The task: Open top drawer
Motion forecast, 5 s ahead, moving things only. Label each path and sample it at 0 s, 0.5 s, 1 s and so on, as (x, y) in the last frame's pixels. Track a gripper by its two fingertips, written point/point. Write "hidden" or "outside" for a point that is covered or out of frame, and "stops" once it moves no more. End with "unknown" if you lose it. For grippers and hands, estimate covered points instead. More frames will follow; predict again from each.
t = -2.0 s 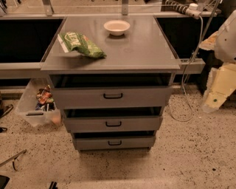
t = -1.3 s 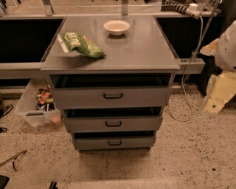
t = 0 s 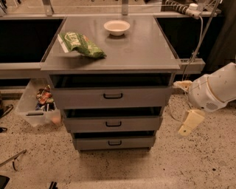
robot gripper: (173, 84)/(179, 137) (164, 82)/(171, 132) (155, 84)/(161, 130) (148, 85)/(154, 129) (146, 81)/(151, 123) (144, 79)/(148, 119) (144, 82)/(145, 120) (142, 82)/(143, 120) (138, 82)/(140, 119) (135, 83)/(137, 119) (135, 83)/(137, 121)

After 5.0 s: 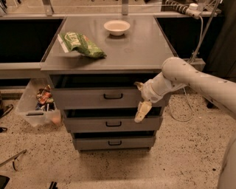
grey drawer with black handle: (112, 76) (112, 76) (112, 76) (112, 76) (112, 76) (112, 79) (112, 80) (112, 82) (112, 84) (112, 86) (112, 89)
robot gripper: (135, 83)/(137, 121) (135, 83)/(137, 121) (135, 84)/(137, 122) (135, 84)/(137, 121) (135, 84)/(136, 120) (135, 87)/(136, 123) (135, 89)/(136, 124) (135, 91)/(136, 127) (135, 94)/(136, 130) (136, 97)/(136, 135) (136, 101)/(137, 140)

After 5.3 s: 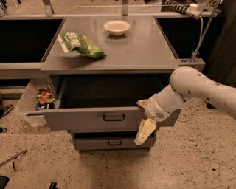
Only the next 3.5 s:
grey drawer with black handle: (112, 90) (112, 91) (112, 92) (112, 97) (112, 101) (112, 109) (112, 115) (112, 116)
robot gripper: (137, 103)/(138, 144) (136, 104)/(137, 146) (135, 106)/(136, 148) (135, 112)/(137, 158) (136, 118)/(139, 167) (137, 128)/(141, 178) (138, 135)/(143, 185) (137, 140)/(144, 188)

